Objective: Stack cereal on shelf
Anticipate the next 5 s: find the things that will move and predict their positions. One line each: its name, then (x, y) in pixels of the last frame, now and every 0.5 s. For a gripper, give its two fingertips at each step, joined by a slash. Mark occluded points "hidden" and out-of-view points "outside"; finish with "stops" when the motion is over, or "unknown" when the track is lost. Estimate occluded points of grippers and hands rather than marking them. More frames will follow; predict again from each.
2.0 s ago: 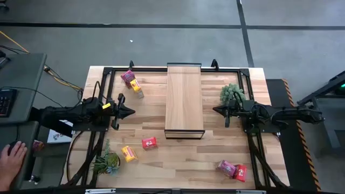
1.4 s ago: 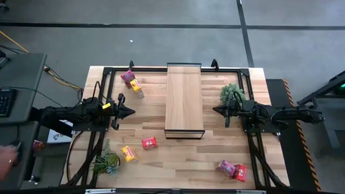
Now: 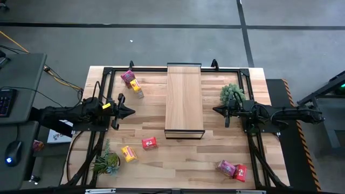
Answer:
robot's left gripper: (135, 112)/(135, 112) (135, 112)/(135, 112) (135, 112)/(135, 112) (135, 112)/(135, 112) (135, 112)/(135, 112) (133, 109)/(133, 109) (104, 78)/(104, 78) (112, 56)/(112, 56) (133, 66)/(133, 66) (135, 74)/(139, 73) (130, 83)/(139, 80)

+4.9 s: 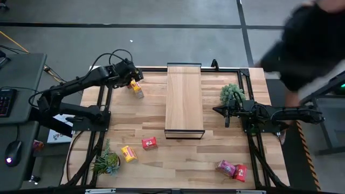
yellow cereal box: (137, 89) (137, 89) (137, 89) (138, 89) (147, 64) (158, 66) (170, 68) stops
robot's left gripper: (131, 81)/(139, 78) (132, 86)/(140, 82) (132, 88)/(140, 84) (135, 87)/(142, 85) (141, 62)/(144, 61) (165, 55)/(168, 57) (167, 66)/(171, 67) (166, 66)/(170, 67) (166, 65)/(173, 67) (170, 62)/(177, 64) (167, 58)/(173, 60)

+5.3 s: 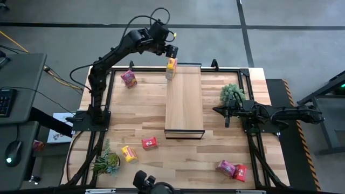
robot's left gripper: (165, 50)/(172, 52) (153, 40)/(157, 43) (156, 67)/(156, 67) (166, 71)/(166, 71) (170, 77)/(170, 77) (166, 70)/(166, 70) (166, 64)/(166, 64) (166, 71)/(166, 71) (169, 74)/(169, 74) (165, 69)/(165, 69) (156, 73)/(156, 73)

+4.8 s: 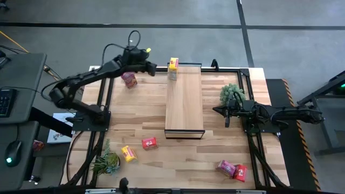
yellow cereal box: (129, 154) (129, 154) (129, 154) (129, 154) (129, 154) (129, 154) (129, 154) (129, 154) (129, 154) (130, 154) (135, 148)
robot's left gripper: (157, 66)/(157, 66) (154, 81)/(155, 81) (156, 82)/(155, 88) (142, 113)/(132, 126) (132, 147)/(119, 155) (135, 153)/(123, 161) (133, 150)/(121, 156) (135, 151)/(124, 158) (135, 155)/(127, 160) (132, 158)/(127, 161) (137, 147)/(132, 152)

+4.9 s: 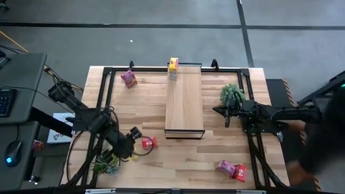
yellow cereal box: (131, 153) (153, 131) (177, 99) (191, 78) (189, 73) (191, 73) stops
robot's left gripper: (134, 150)/(129, 154) (152, 127)/(149, 133) (186, 97)/(185, 102) (187, 73)/(190, 77) (183, 71)/(186, 74) (183, 71)/(188, 76) (184, 69)/(191, 76) (185, 66)/(192, 72) (185, 62)/(192, 67) (183, 42)/(189, 48) (177, 55)/(179, 63)

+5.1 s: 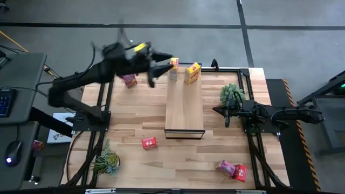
yellow cereal box: (192, 73) (192, 73) (192, 73) (192, 73) (192, 73) (192, 73) (191, 72) (185, 69) stops
robot's left gripper: (172, 56)/(174, 65) (139, 67)/(139, 75) (138, 67)/(138, 75) (138, 67)/(137, 73) (138, 67)/(138, 73) (138, 67)/(138, 73) (138, 66)/(138, 73) (138, 66)/(138, 73) (143, 62)/(145, 67) (157, 66)/(159, 67) (165, 69)/(165, 69)
robot's right gripper: (212, 109)/(212, 109) (212, 109)/(212, 109) (212, 109)/(212, 109) (217, 99)/(217, 99) (219, 82)/(219, 82) (200, 81)/(200, 81) (194, 78)/(194, 78) (188, 74)/(188, 74) (191, 71)/(191, 71) stops

